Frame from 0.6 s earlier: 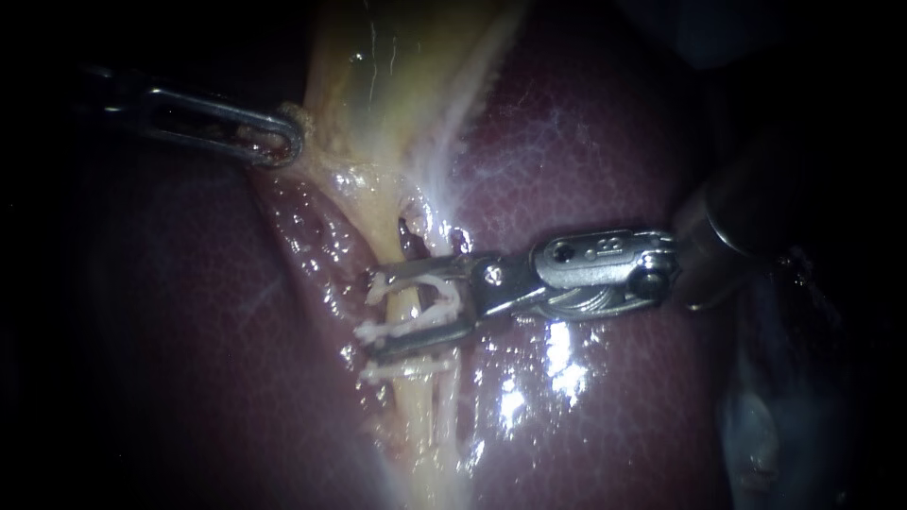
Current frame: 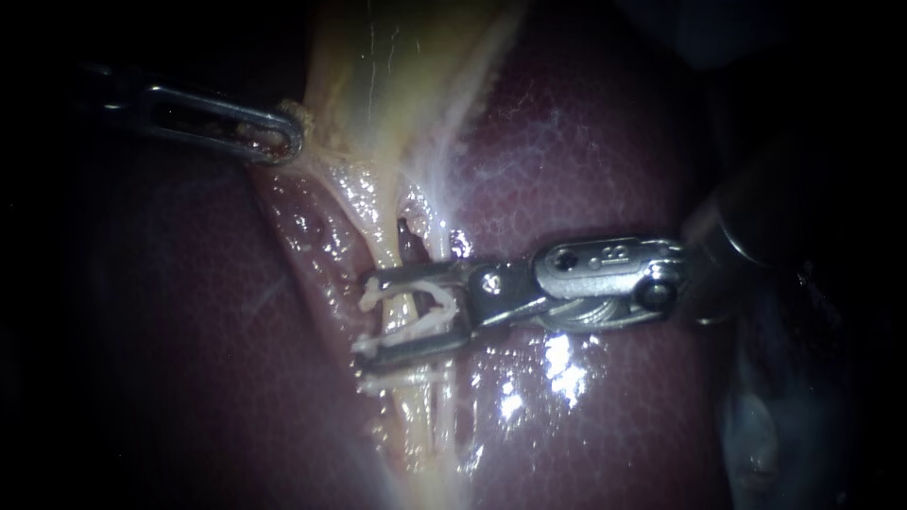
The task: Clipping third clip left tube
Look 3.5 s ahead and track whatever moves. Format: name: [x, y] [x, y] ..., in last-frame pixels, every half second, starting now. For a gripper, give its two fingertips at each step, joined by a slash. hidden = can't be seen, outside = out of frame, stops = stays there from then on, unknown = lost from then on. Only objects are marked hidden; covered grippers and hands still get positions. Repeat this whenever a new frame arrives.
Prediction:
white surgical clip: [408, 313] [438, 304] [467, 295] [452, 293] [412, 293] [379, 282] [368, 263] [366, 259]
right gripper: [366, 282]/[359, 363] [395, 274]/[388, 354] [425, 265]/[418, 346] [410, 268]/[404, 338] [370, 271]/[365, 335] [334, 259]/[329, 322] [318, 245]/[315, 296] [315, 248]/[312, 288]

